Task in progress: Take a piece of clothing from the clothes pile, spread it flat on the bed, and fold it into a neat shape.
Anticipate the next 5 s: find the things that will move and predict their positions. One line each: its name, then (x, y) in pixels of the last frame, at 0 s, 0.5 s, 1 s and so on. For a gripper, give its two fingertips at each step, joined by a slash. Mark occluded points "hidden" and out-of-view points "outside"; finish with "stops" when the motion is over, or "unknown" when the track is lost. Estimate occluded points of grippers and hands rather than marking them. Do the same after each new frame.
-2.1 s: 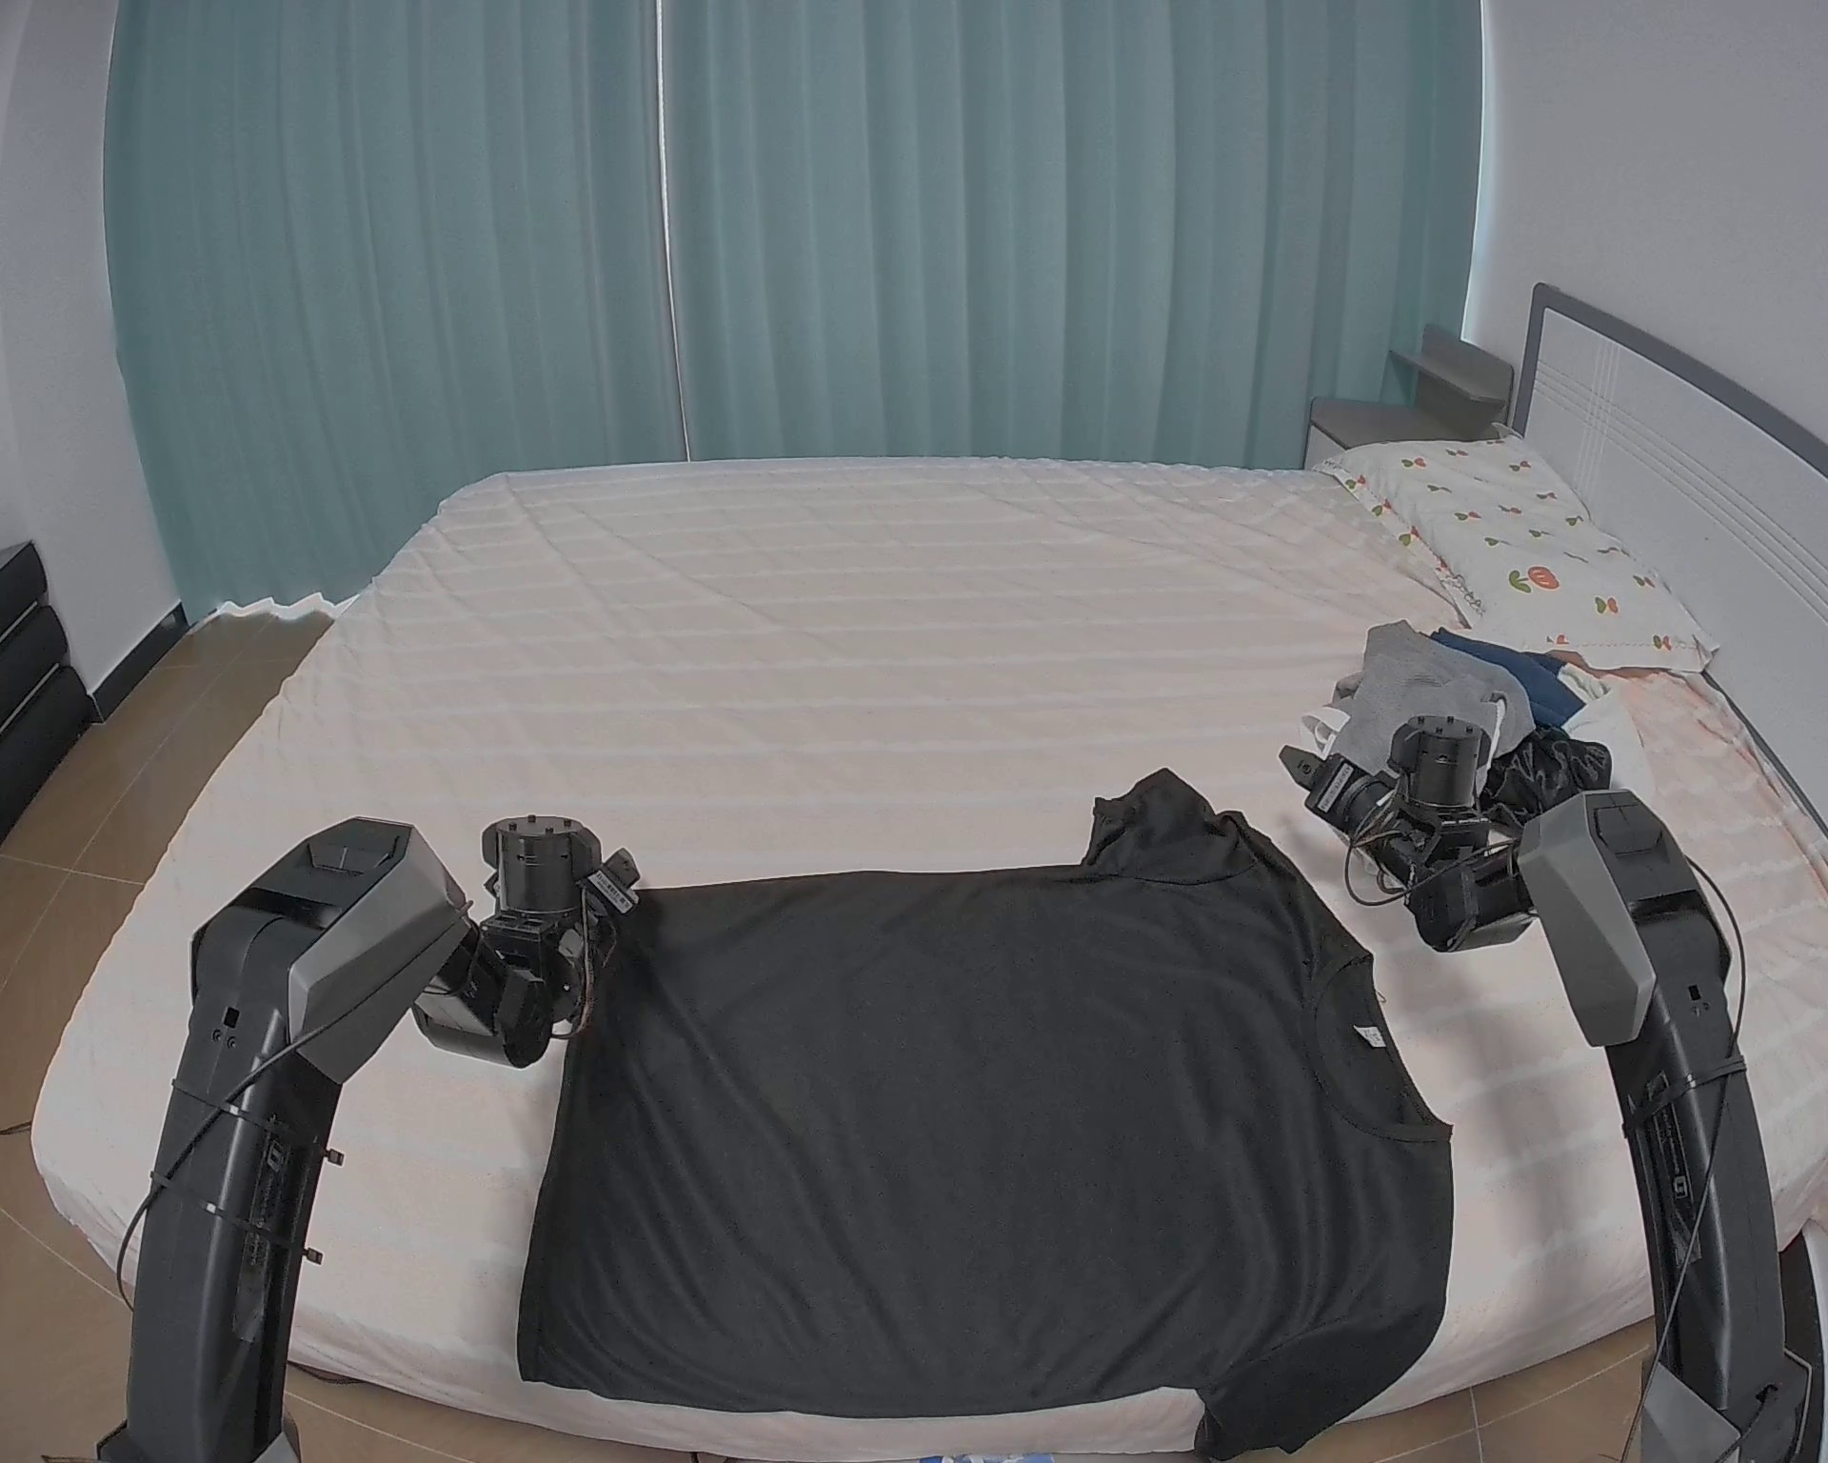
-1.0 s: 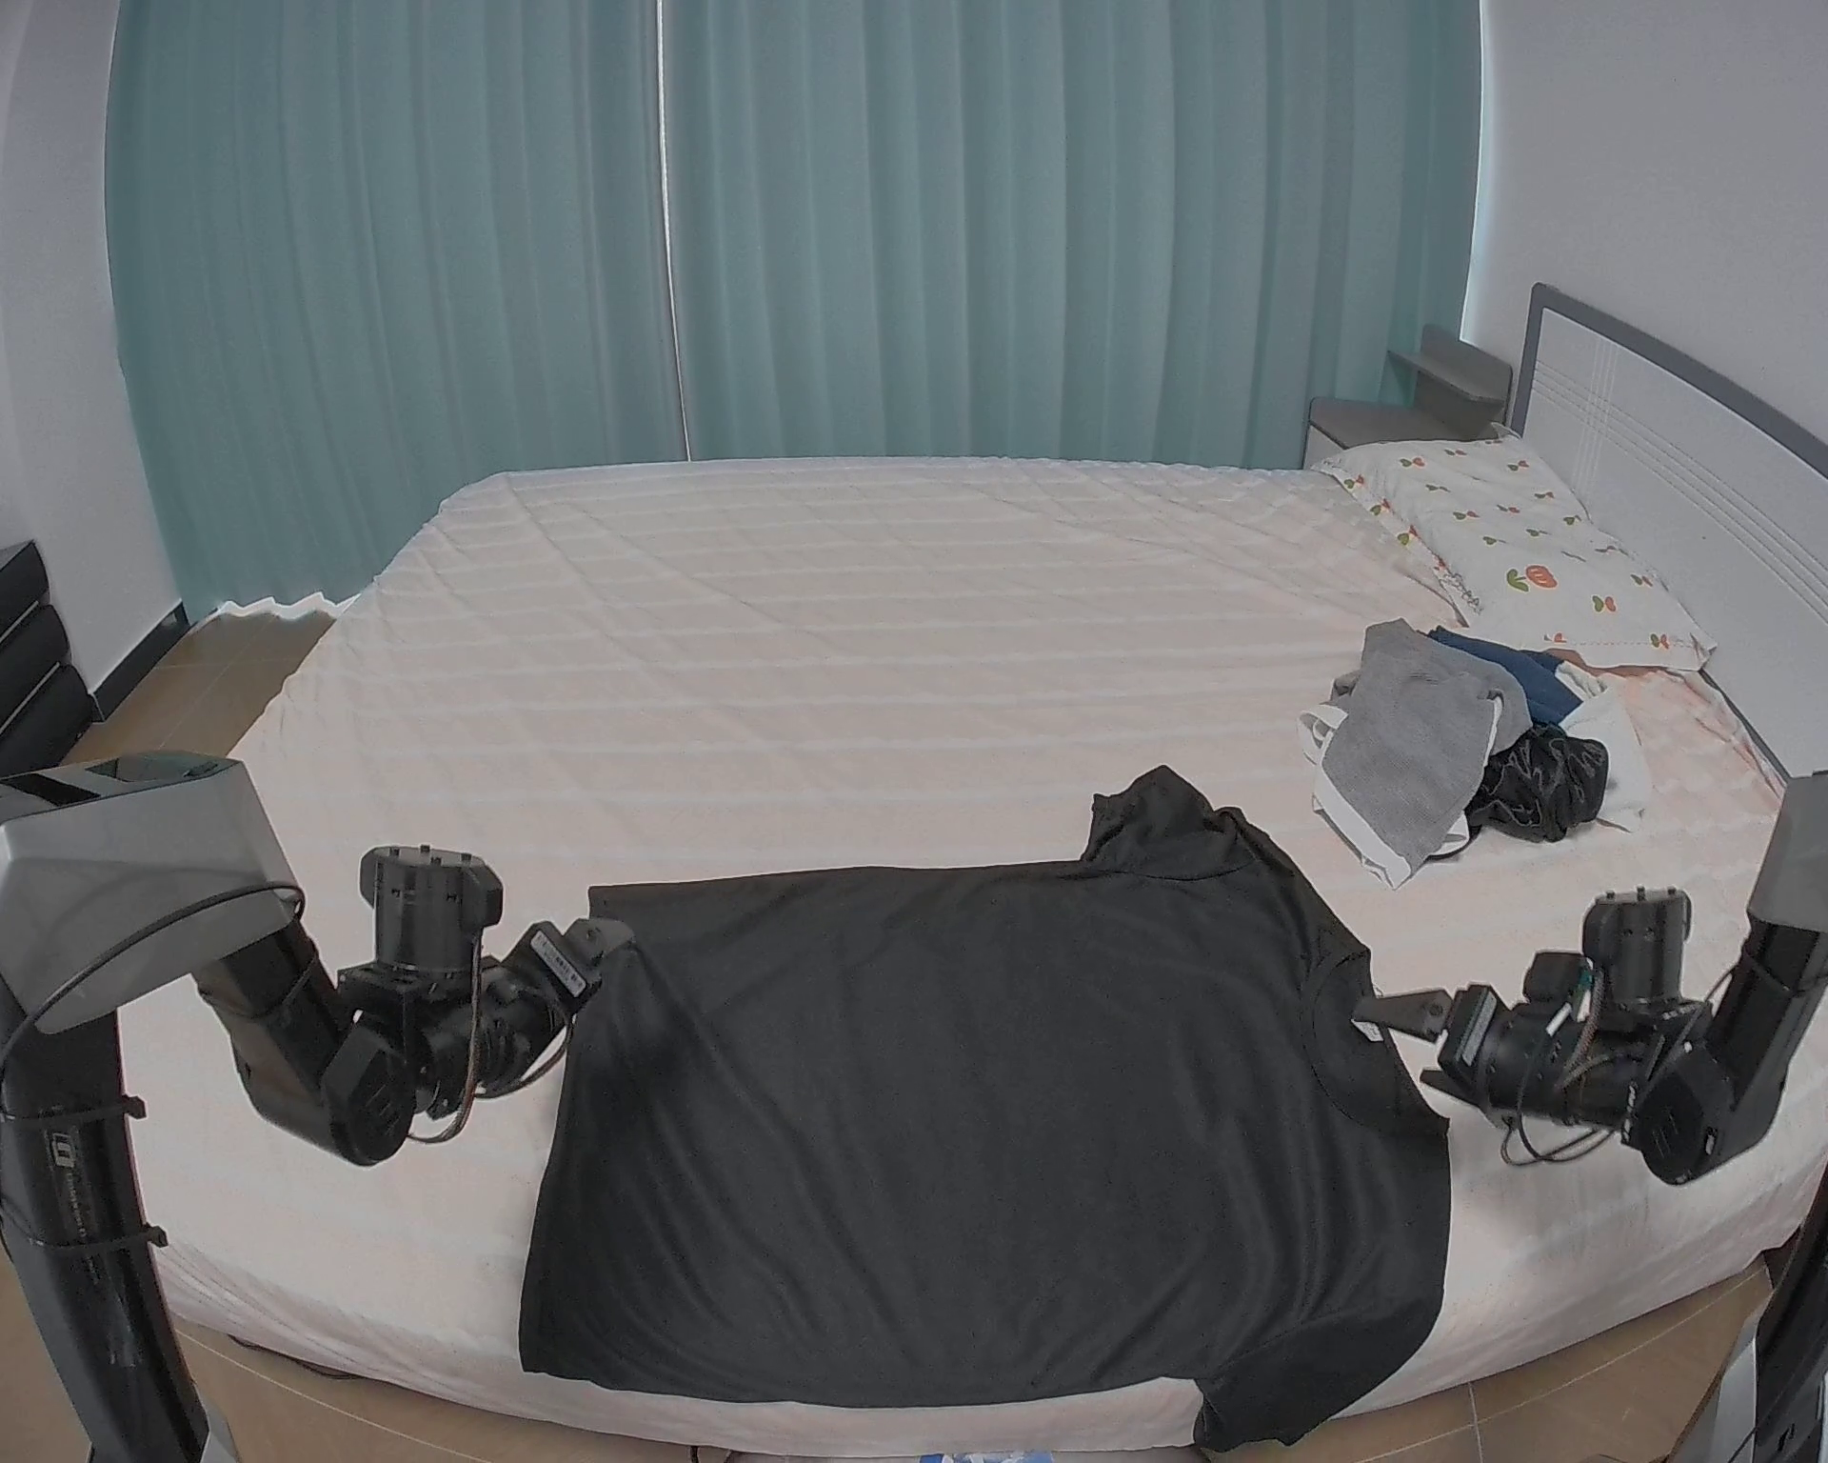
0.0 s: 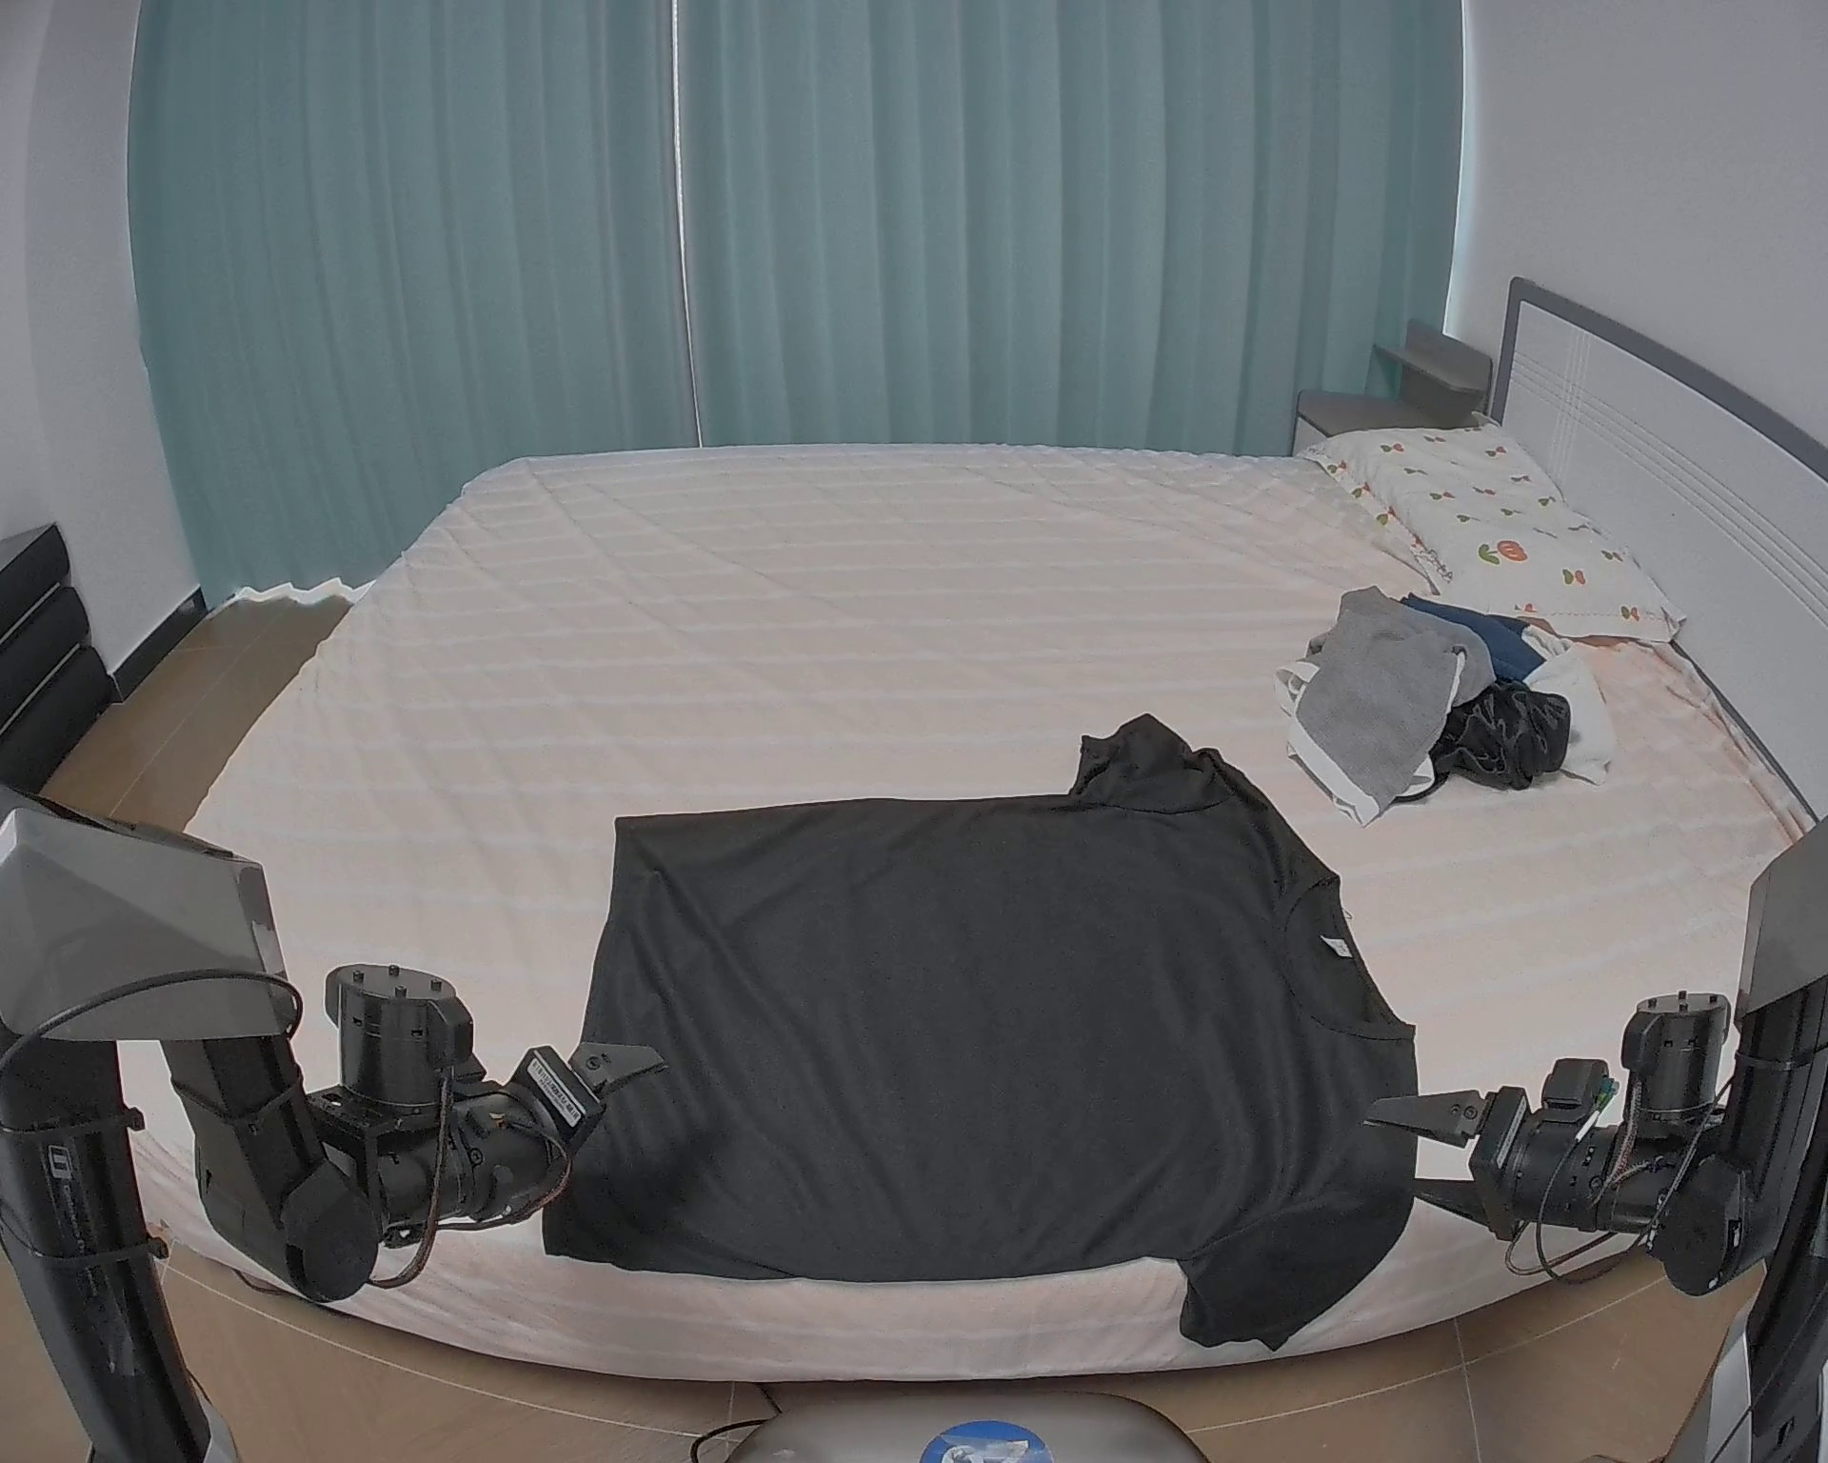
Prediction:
black t-shirt: (997, 1034) (949, 1041) stops
robot's left gripper: (590, 1150)/(658, 1060) (547, 1134)/(627, 1060) (472, 1177)/(565, 1156) (478, 1217)/(574, 1208) (481, 1225)/(577, 1216) (483, 1225)/(579, 1217) (514, 1220)/(566, 1216) (522, 1230)/(529, 1229) (546, 1169)/(553, 1167) stops
robot's right gripper: (1381, 1103)/(1420, 1175) (1373, 1116)/(1414, 1186) (1366, 1124)/(1408, 1194) (1364, 1127)/(1406, 1196) (1364, 1127)/(1406, 1196) (1364, 1127)/(1406, 1196) (1362, 1130)/(1406, 1197) (1363, 1129)/(1407, 1196) (1331, 1092)/(1392, 1144) (1321, 1092)/(1395, 1135) (1305, 1096)/(1349, 1116)

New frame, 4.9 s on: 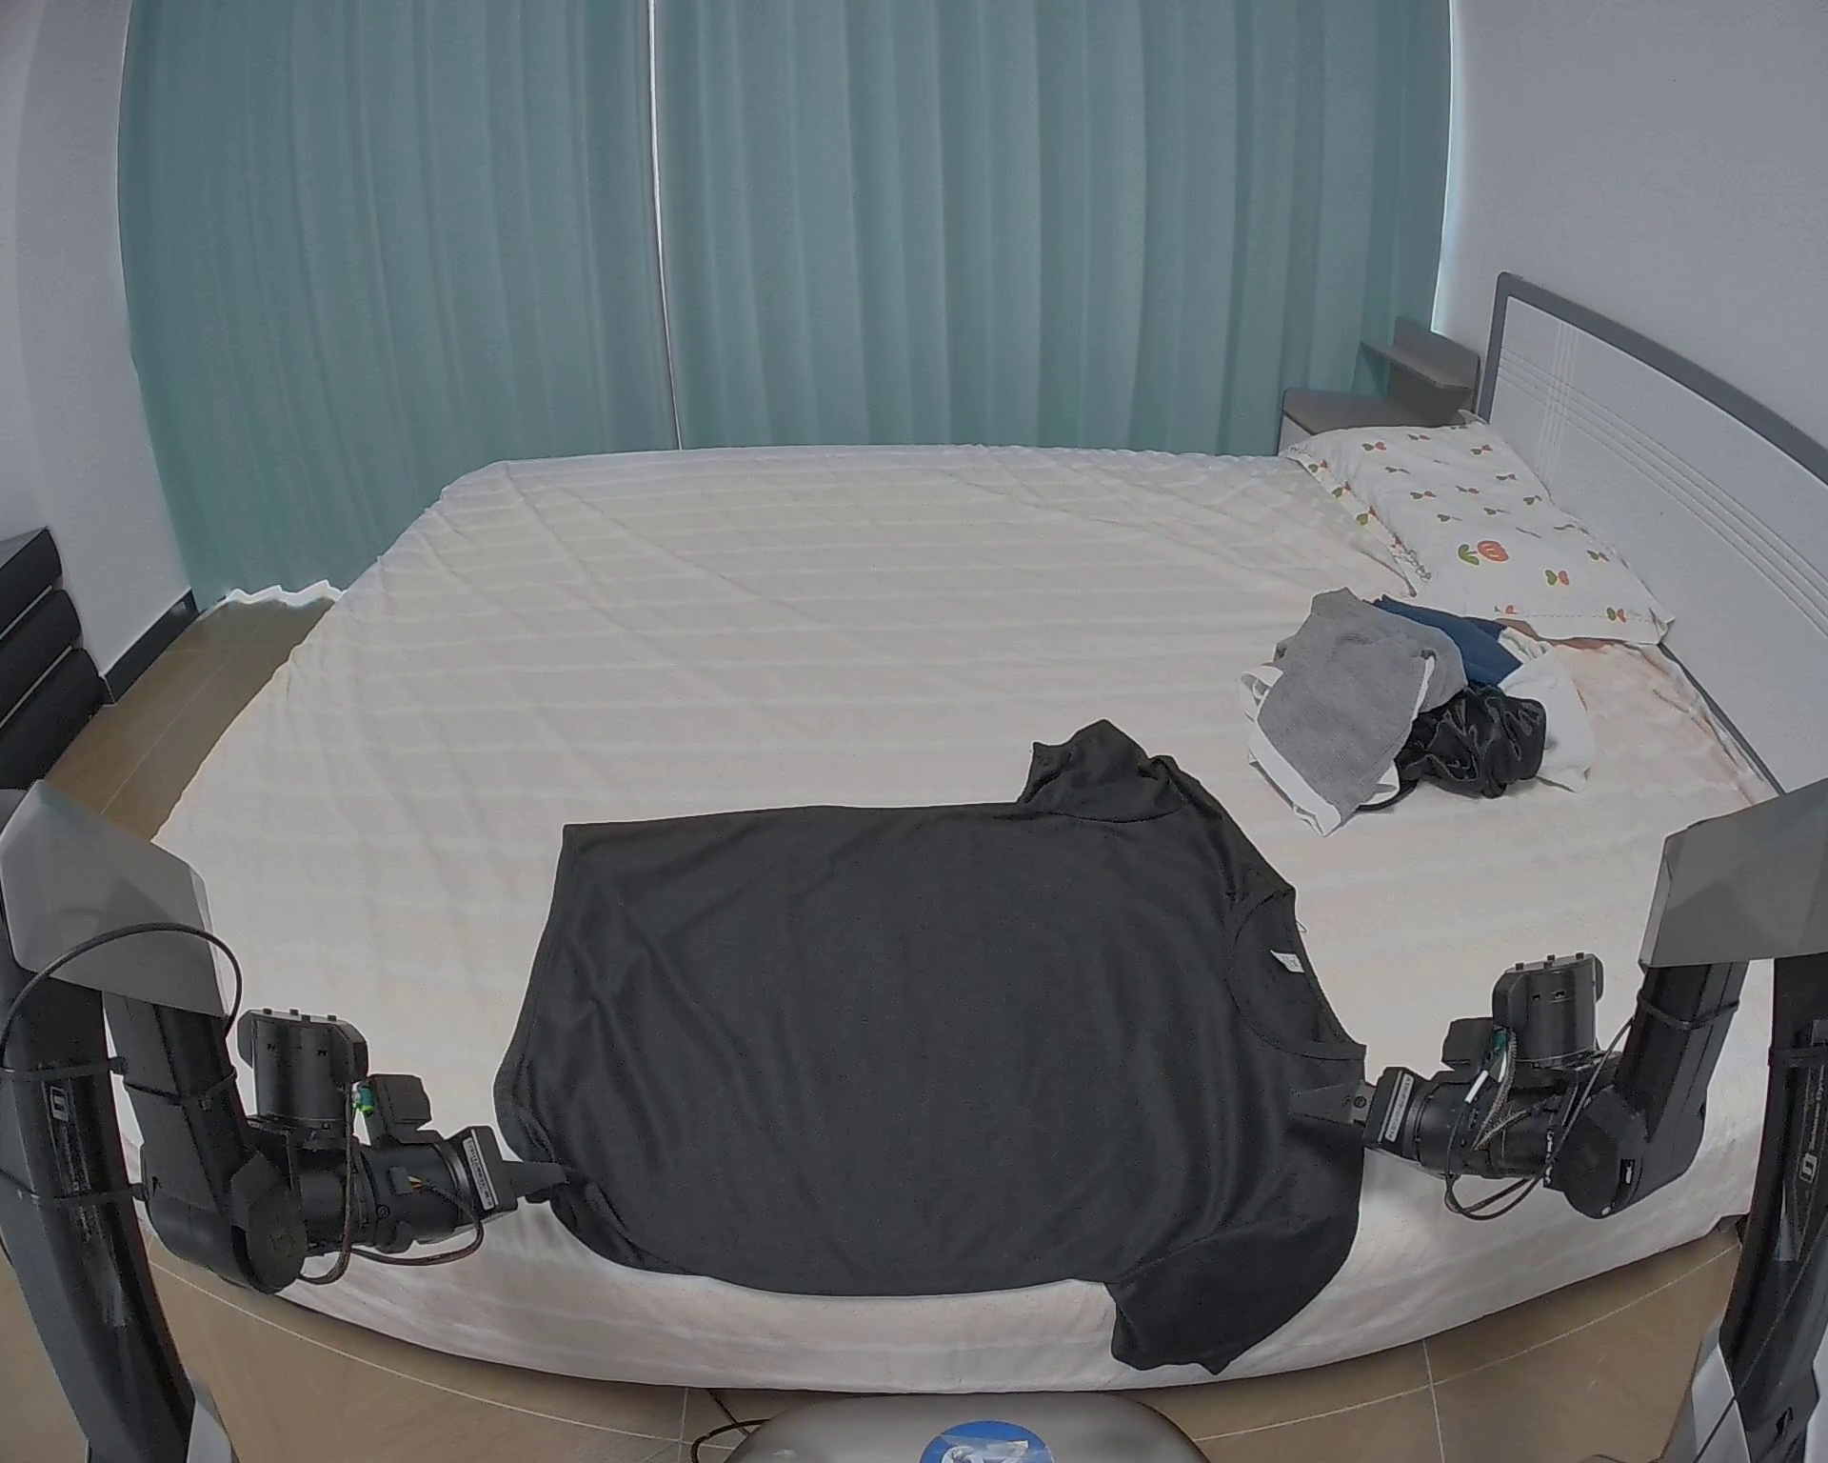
robot's left gripper: (555, 1173)/(560, 1171) (555, 1174)/(560, 1172) (556, 1175)/(561, 1173) (556, 1175)/(561, 1172) (556, 1177)/(562, 1175) (557, 1178)/(562, 1175) (558, 1179)/(563, 1177) (558, 1180)/(563, 1178) (555, 1182)/(560, 1180) (506, 1172)/(513, 1171) (504, 1224)/(511, 1225)
robot's right gripper: (1298, 1095)/(1366, 1127) (1334, 1033)/(1338, 1035) (1335, 987)/(1342, 993) (1346, 1020)/(1402, 1063) (1296, 1145)/(1366, 1156) (1274, 1182)/(1349, 1187) (1272, 1195)/(1351, 1198) (1284, 1198)/(1321, 1197) (1336, 1211)/(1340, 1211) (1356, 1228)/(1361, 1227) (1373, 1261)/(1378, 1259)

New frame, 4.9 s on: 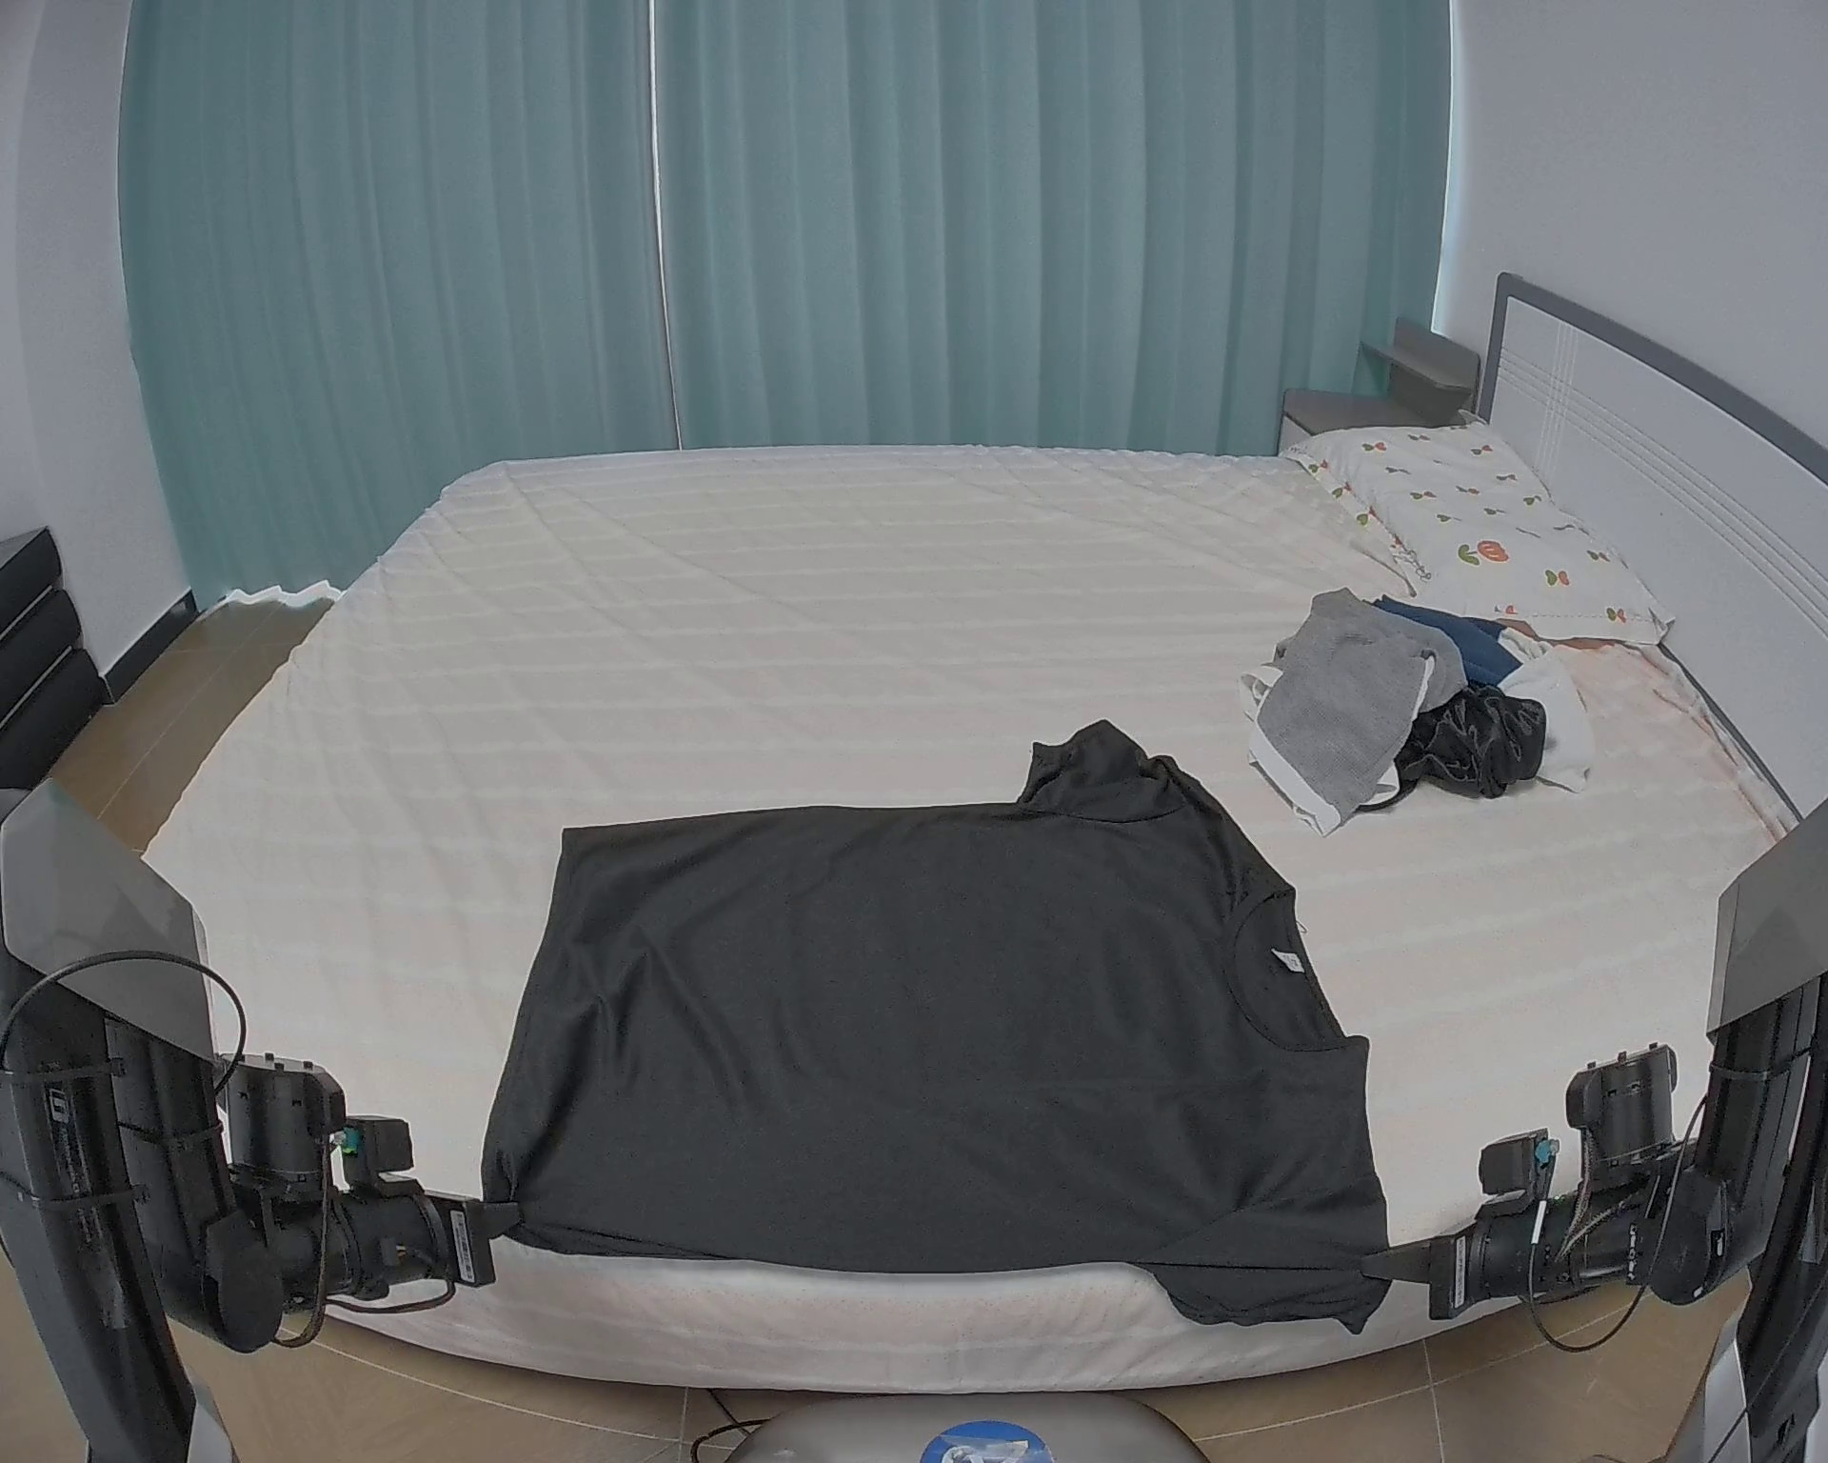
black t-shirt: (945, 1034) (945, 1061) (944, 1086) (949, 1070) (952, 1033) (956, 1016) stops
robot's left gripper: (505, 1205)/(512, 1206) (490, 1253)/(498, 1255) (479, 1320)/(486, 1324) (466, 1282)/(473, 1284) (472, 1122)/(478, 1120) (473, 1136)/(478, 1132) (478, 1060)/(484, 1054) (504, 1043)/(508, 1037) (521, 1034)/(526, 1027) (505, 1006)/(509, 999) (473, 1091)/(480, 1087)
robot's right gripper: (1370, 1258)/(1374, 1257) (1382, 1300)/(1387, 1297) (1389, 1338)/(1393, 1336) (1396, 1317)/(1401, 1314) (1404, 1146)/(1408, 1146) (1411, 1067)/(1415, 1067) (1406, 1068)/(1410, 1068) (1386, 1028)/(1389, 1029) (1361, 1025)/(1364, 1026) (1369, 1028)/(1373, 1030) (1401, 1077)/(1405, 1077)

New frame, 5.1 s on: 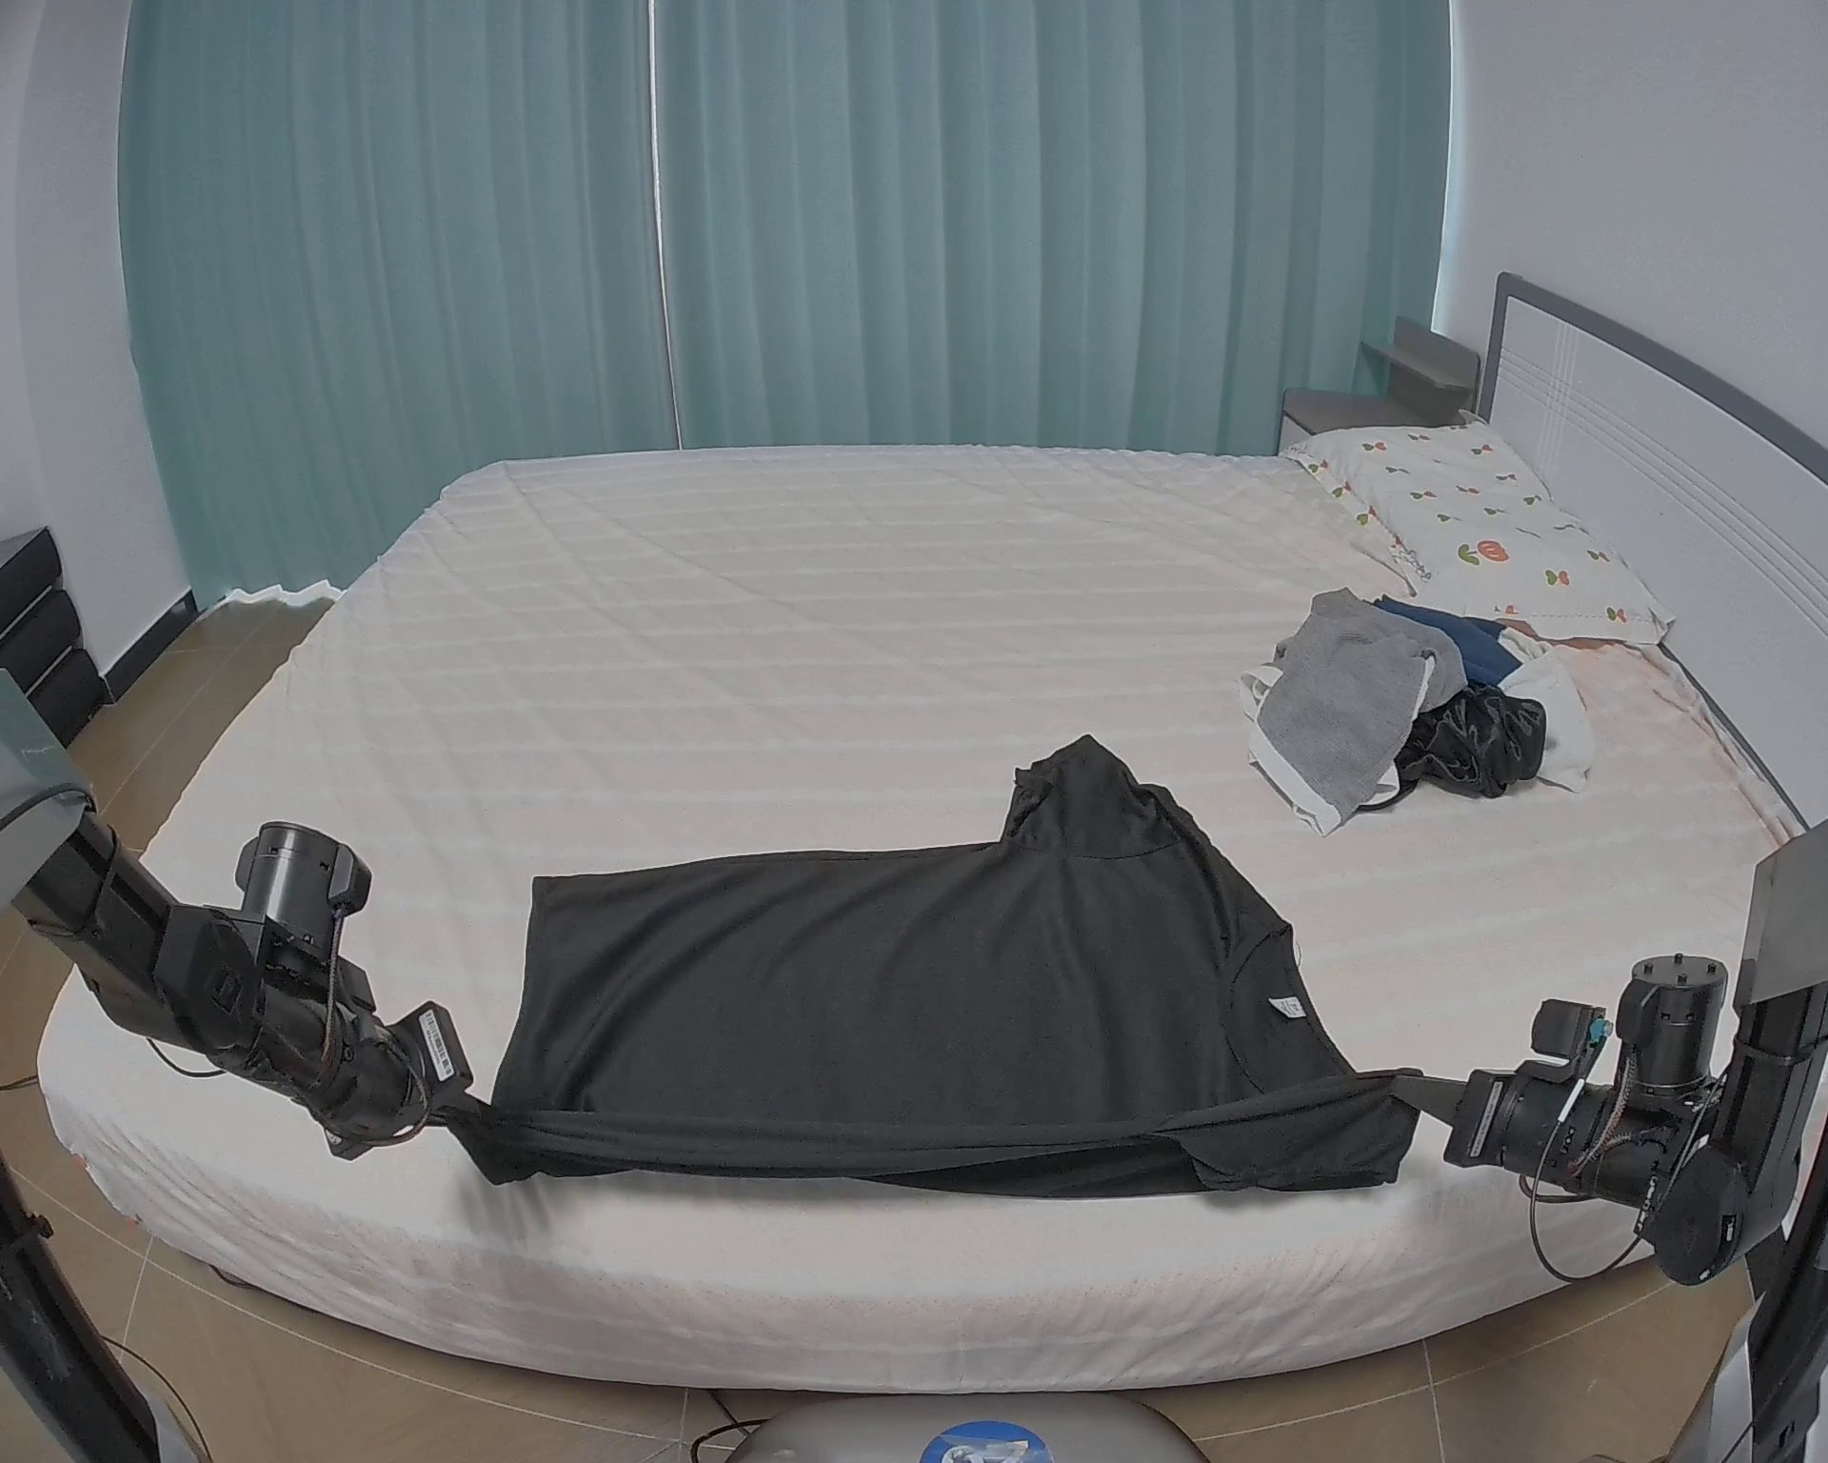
black t-shirt: (957, 1012) (951, 1017) (937, 1029) (927, 1055) (938, 1044) (953, 1023) (948, 1022) (946, 1018) (945, 1017) (947, 1029) (948, 1050)
robot's left gripper: (466, 1112)/(473, 1108) (442, 1179)/(450, 1177) (428, 1232)/(436, 1232) (413, 1286)/(422, 1287) (417, 1245)/(425, 1245) (466, 1091)/(473, 1087) (507, 1044)/(512, 1038) (518, 1066)/(524, 1061) (487, 1105)/(565, 1026) (484, 1100)/(541, 998) (471, 1104)/(526, 1000)
robot's right gripper: (1405, 1074)/(1409, 1074) (1418, 1069)/(1422, 1069) (1430, 1079)/(1434, 1078) (1439, 1113)/(1444, 1111) (1440, 1107)/(1444, 1106) (1413, 1051)/(1417, 1051) (1371, 1010)/(1375, 1010) (1339, 1013)/(1344, 1014) (1304, 998)/(1375, 1035) (1336, 968)/(1386, 1038) (1376, 981)/(1421, 1055)

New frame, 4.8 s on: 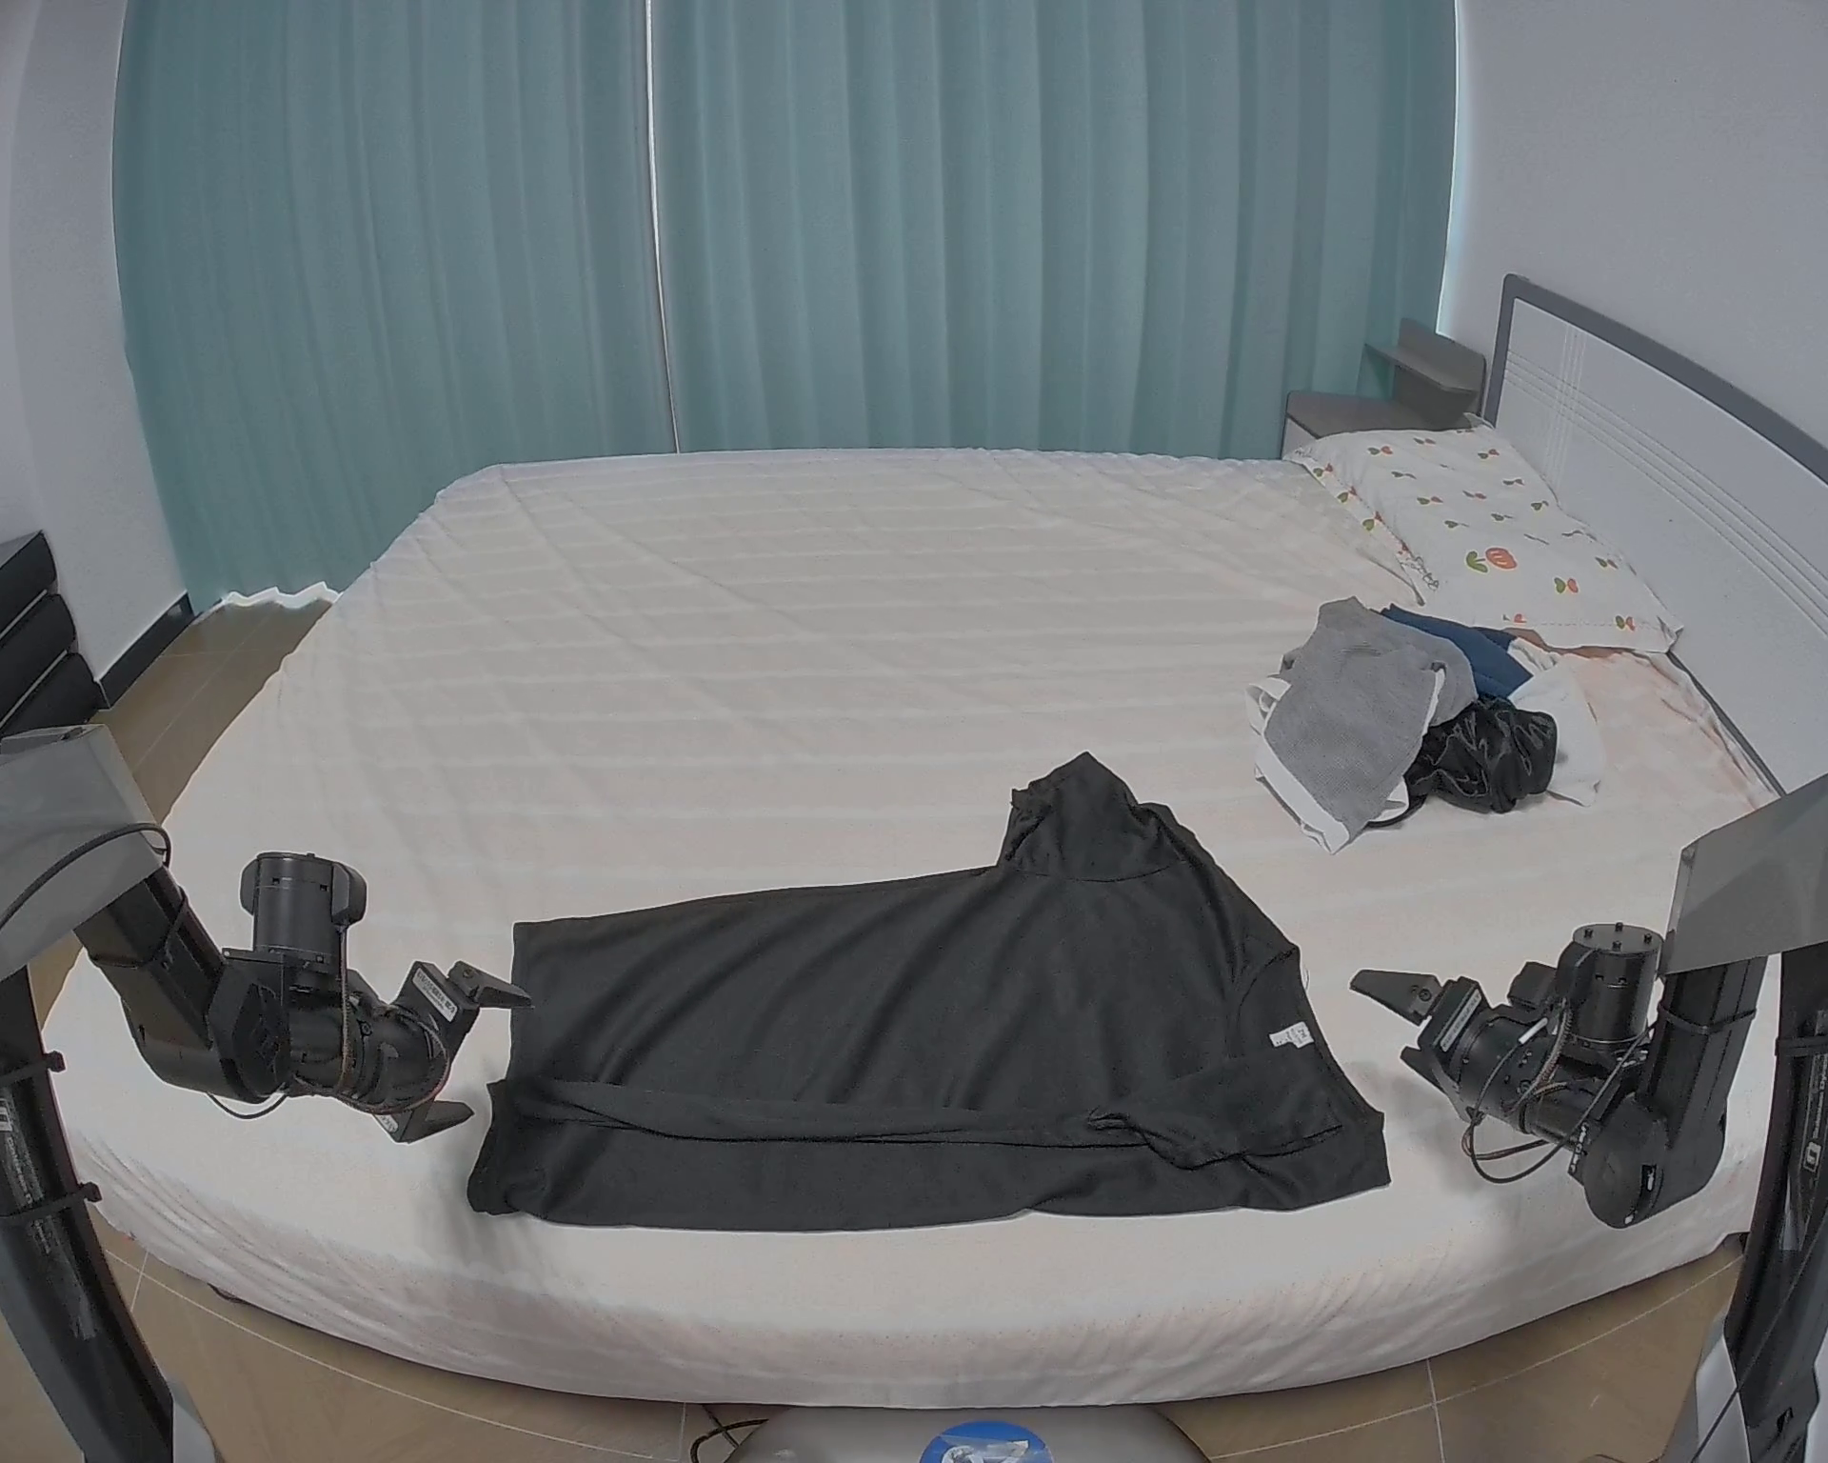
black t-shirt: (948, 1046) (948, 1057) (948, 1057) (948, 1070) (948, 1083) (948, 1094) stops
robot's left gripper: (471, 1106)/(526, 1001) (471, 1099)/(526, 994) (471, 1089)/(524, 984) (486, 1084)/(541, 979) (488, 1083)/(543, 978) (481, 1096)/(549, 1004) (476, 1166)/(570, 1112) (459, 1179)/(561, 1141) (501, 1145)/(507, 1142) (495, 1116)/(500, 1112) (506, 1127)/(511, 1123)
robot's right gripper: (1365, 973)/(1411, 1046) (1378, 983)/(1422, 1057) (1349, 1007)/(1400, 1074) (1334, 1028)/(1387, 1093) (1321, 1030)/(1379, 1092) (1305, 1033)/(1367, 1093) (1296, 1050)/(1361, 1109) (1296, 1051)/(1362, 1107) (1294, 1051)/(1363, 1102) (1288, 1031)/(1361, 1069) (1267, 1053)/(1337, 1067)

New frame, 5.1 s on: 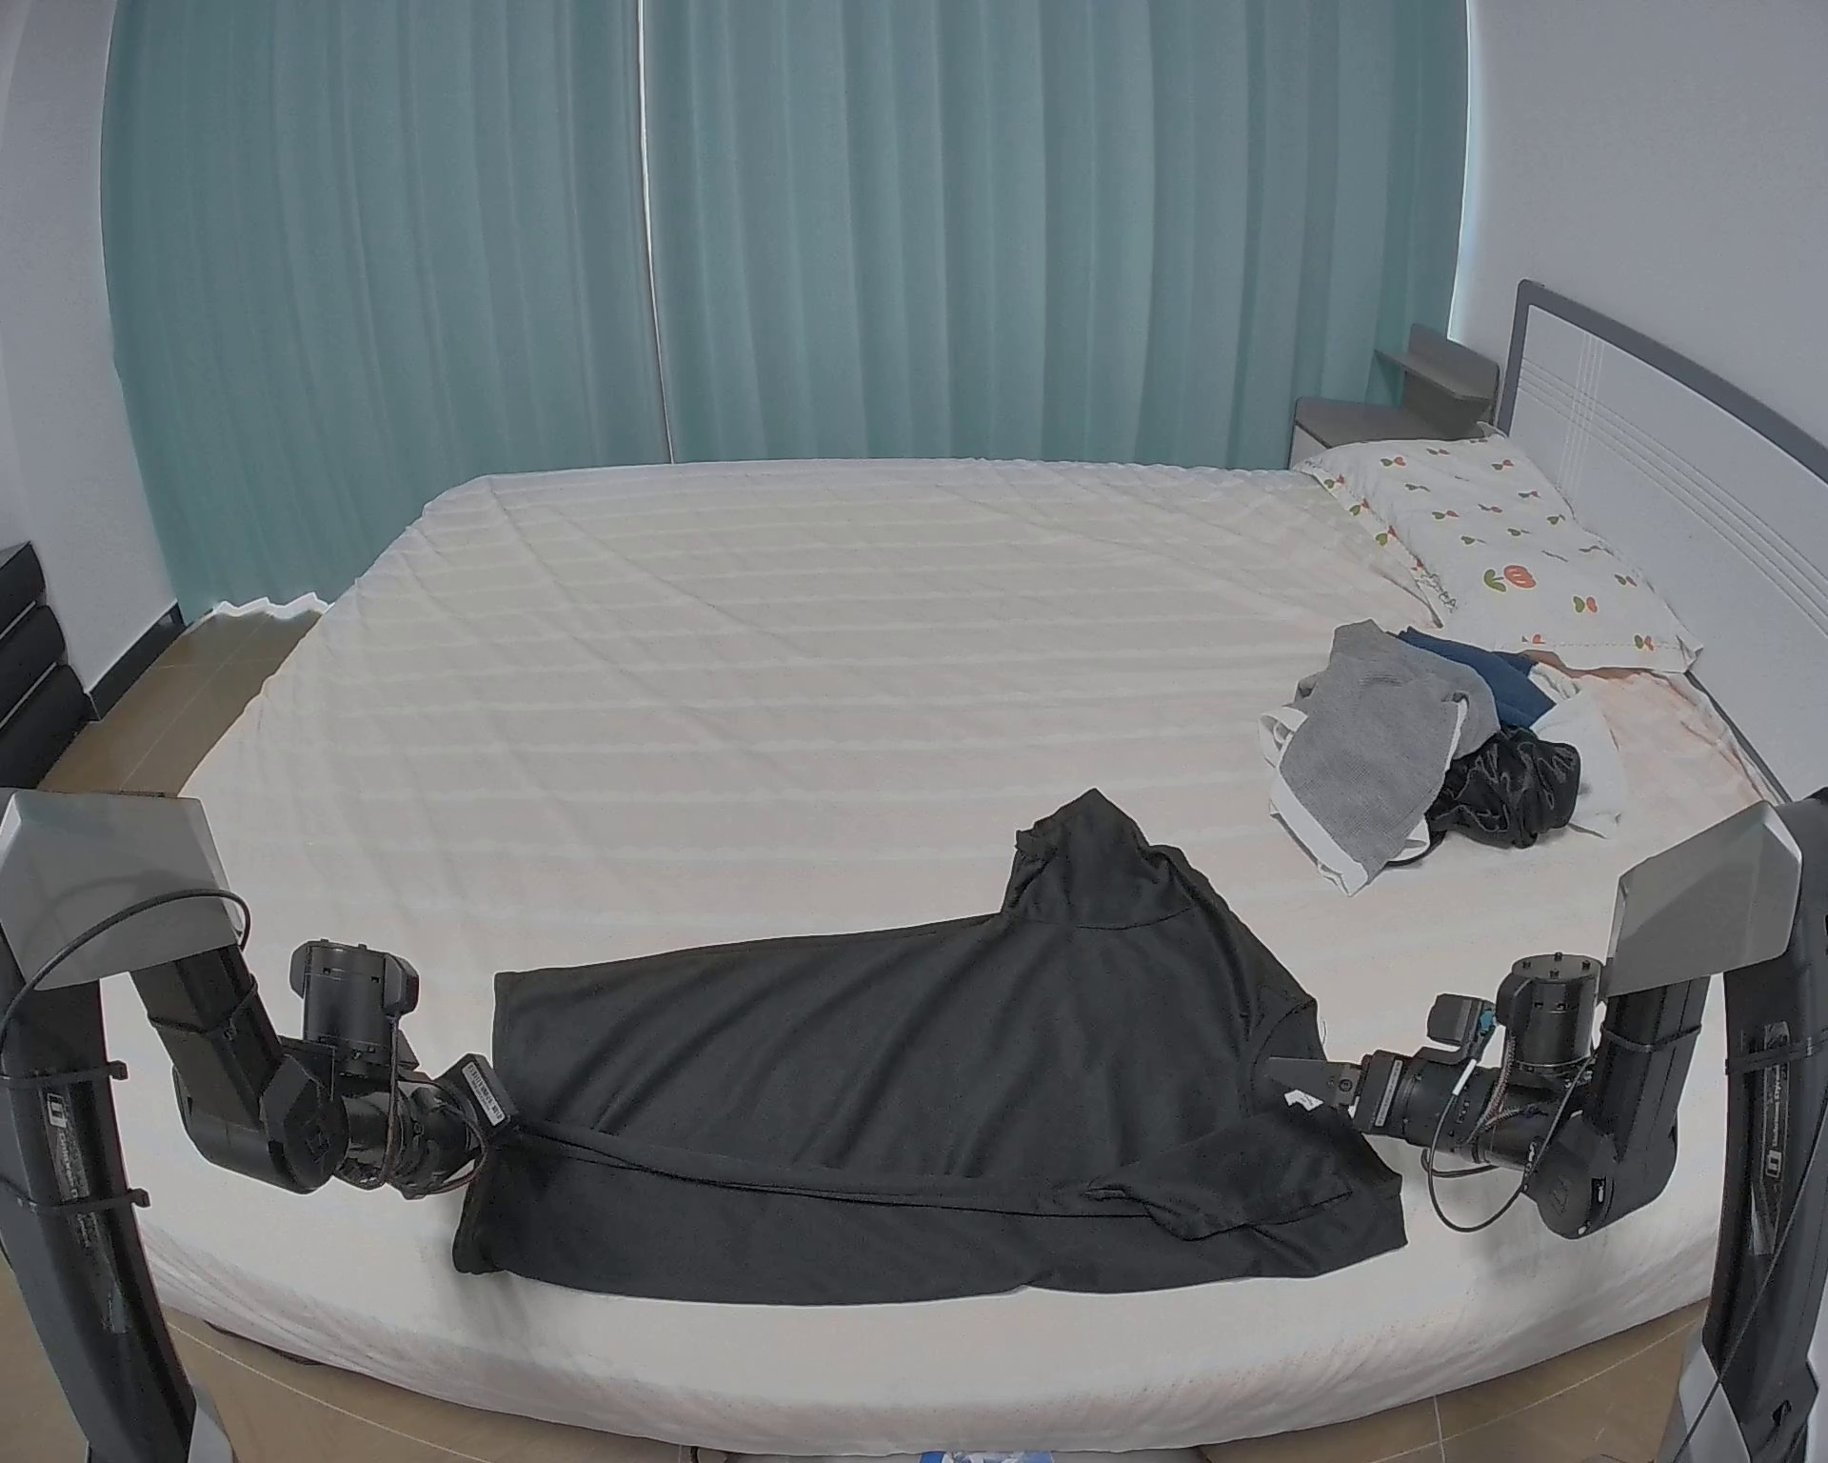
black t-shirt: (948, 1103) (948, 1103) (948, 1103) (948, 1103) (948, 1101) (948, 1100) (948, 1100) (948, 1099) (948, 1095) (946, 1069) (945, 1061)
robot's left gripper: (507, 1127)/(512, 1123) (508, 1125)/(513, 1121) (508, 1125)/(514, 1121) (509, 1126)/(514, 1122) (508, 1119)/(513, 1115) (508, 1117)/(514, 1113) (509, 1122)/(515, 1117) (471, 1153)/(555, 1087) stops
robot's right gripper: (1273, 1056)/(1342, 1070) (1250, 1073)/(1315, 1084) (1239, 1092)/(1304, 1102) (1281, 1099)/(1285, 1100) (1331, 1043)/(1334, 1044) (1329, 1035)/(1332, 1037) (1312, 1051)/(1316, 1052) (1289, 1022)/(1357, 1046) (1274, 1045)/(1340, 1101) (1228, 1096)/(1301, 1151) (1208, 1092)/(1285, 1148)

